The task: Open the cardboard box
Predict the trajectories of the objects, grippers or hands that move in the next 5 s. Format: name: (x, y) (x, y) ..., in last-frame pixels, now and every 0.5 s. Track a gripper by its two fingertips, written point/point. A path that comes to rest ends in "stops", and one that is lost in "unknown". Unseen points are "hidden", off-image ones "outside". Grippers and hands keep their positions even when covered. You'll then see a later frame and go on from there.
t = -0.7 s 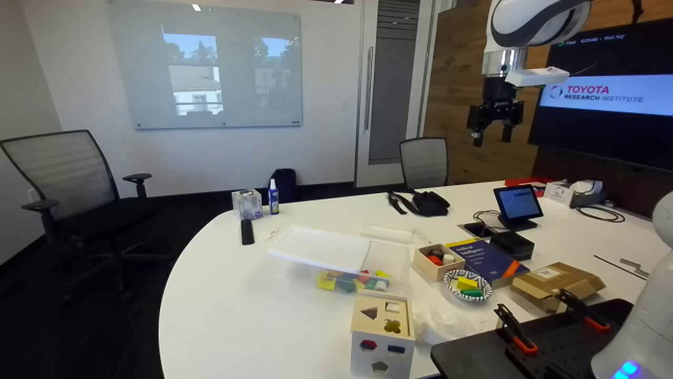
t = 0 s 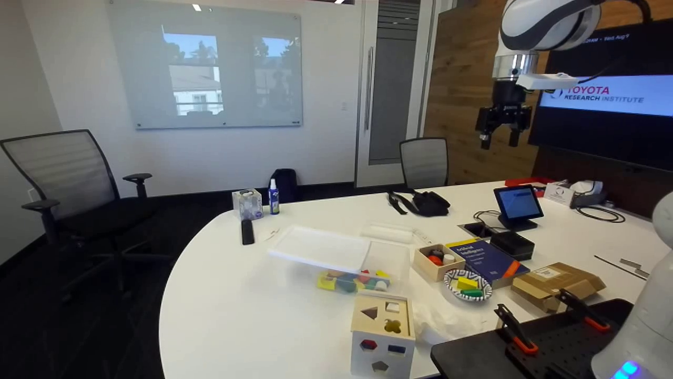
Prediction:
gripper: (510, 147)/(485, 149) (559, 179)/(536, 172) (601, 214)/(575, 200) (591, 227)/(569, 208) (591, 247)/(569, 225) (588, 285)/(565, 262) (597, 309)/(574, 287) (589, 297)/(568, 279) (577, 290)/(564, 279) (576, 285)/(563, 274) (569, 260)/(557, 251)

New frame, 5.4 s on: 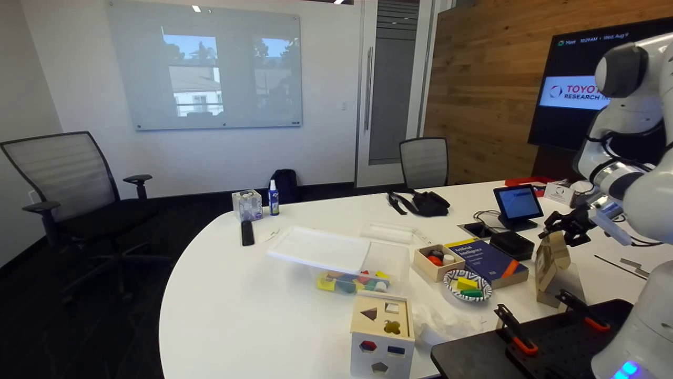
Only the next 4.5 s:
brown cardboard box: (556, 274) (556, 275) (551, 276) (545, 278) (544, 280) (543, 282) (545, 282) (547, 281) (551, 280) (552, 278)
gripper: (553, 248)/(541, 239) (544, 250)/(532, 241) (522, 242)/(512, 234) (512, 253)/(502, 246) (510, 263)/(500, 256) (510, 268)/(500, 261) (509, 270)/(499, 263) (514, 267)/(497, 256) (526, 244)/(508, 235) (555, 229)/(534, 221)

